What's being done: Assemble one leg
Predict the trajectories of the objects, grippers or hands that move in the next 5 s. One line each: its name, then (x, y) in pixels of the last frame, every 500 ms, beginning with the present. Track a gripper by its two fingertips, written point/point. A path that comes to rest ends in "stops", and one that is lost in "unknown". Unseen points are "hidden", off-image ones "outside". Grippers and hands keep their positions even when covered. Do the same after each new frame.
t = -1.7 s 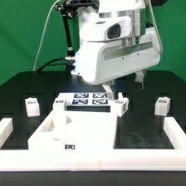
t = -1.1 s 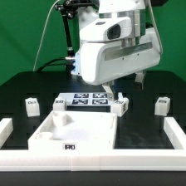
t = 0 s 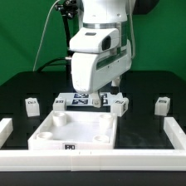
white square tabletop: (76, 132) (76, 132) (76, 132) (76, 132) (74, 132) (72, 132) (79, 134) (90, 135) (99, 135) (128, 135) (135, 135)
gripper: (99, 105)/(113, 95) (95, 112)/(107, 101) (89, 123)/(97, 112) (79, 125)/(87, 113) (83, 120)/(84, 118) (82, 119)/(83, 118) (85, 120)/(86, 119) (92, 121)/(93, 120) (96, 122)/(96, 121) (122, 122)/(122, 121) (129, 122)/(129, 121)

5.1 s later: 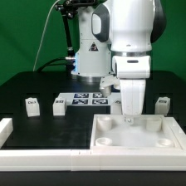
gripper: (129, 122)/(129, 121) (129, 126)/(128, 117) (129, 127)/(128, 116) (127, 106)/(128, 98) (124, 104)/(129, 97) (118, 103)/(137, 98) (129, 101)/(155, 99) (134, 99)/(159, 100) (145, 98)/(170, 99) (141, 98)/(166, 101) (143, 98)/(168, 99)

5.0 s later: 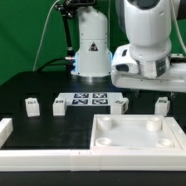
white table leg with markers: (162, 106) (162, 106) (162, 106) (162, 106) (162, 106) (162, 106) (161, 94) (162, 92) (155, 90) (163, 85) (165, 85)
gripper: (143, 98)/(168, 99) (144, 98)/(169, 101) (150, 101)/(175, 103) (151, 104)/(175, 106) (157, 105)/(168, 106) (157, 105)/(168, 106) (154, 86)/(166, 87) (157, 90)/(169, 91) (149, 87)/(161, 87) (156, 80)/(169, 78) (159, 83)/(173, 82)

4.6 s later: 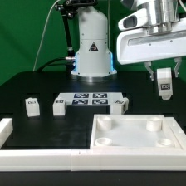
white table leg with markers: (165, 84) (165, 86) (165, 88) (165, 96) (165, 106) (166, 107) (165, 115) (166, 120) (168, 125) stops
gripper: (158, 80)/(171, 78) (158, 83)/(171, 81) (157, 83)/(171, 81) (156, 93)/(170, 91) (157, 99)/(172, 98) (156, 100)/(171, 99) (154, 108)/(169, 107) (156, 111)/(172, 110) (158, 117)/(173, 116) (159, 117)/(174, 116) (150, 118)/(183, 116)

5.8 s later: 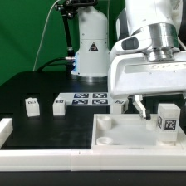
gripper: (149, 119)/(183, 116) (148, 117)/(181, 112) (148, 118)/(182, 112) (155, 116)/(175, 113) (157, 116)/(173, 114) (159, 115)/(174, 117) (163, 115)/(174, 118) (151, 112)/(184, 118) (148, 115)/(184, 115) (156, 116)/(177, 114) (158, 116)/(175, 116)

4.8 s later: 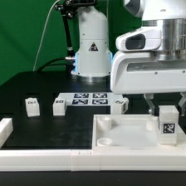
white table leg with markers: (168, 127) (164, 127) (167, 127) (168, 127) (168, 127) (168, 127) (168, 127) (167, 128) (165, 128) (166, 128) (167, 128)
gripper: (158, 116)/(174, 115) (159, 115)/(174, 116) (166, 114)/(176, 118) (160, 113)/(184, 119) (155, 114)/outside (155, 119)/outside (161, 120)/(177, 119) (157, 120)/(174, 121) (155, 118)/(166, 121) (155, 117)/(167, 121) (150, 114)/(183, 119)

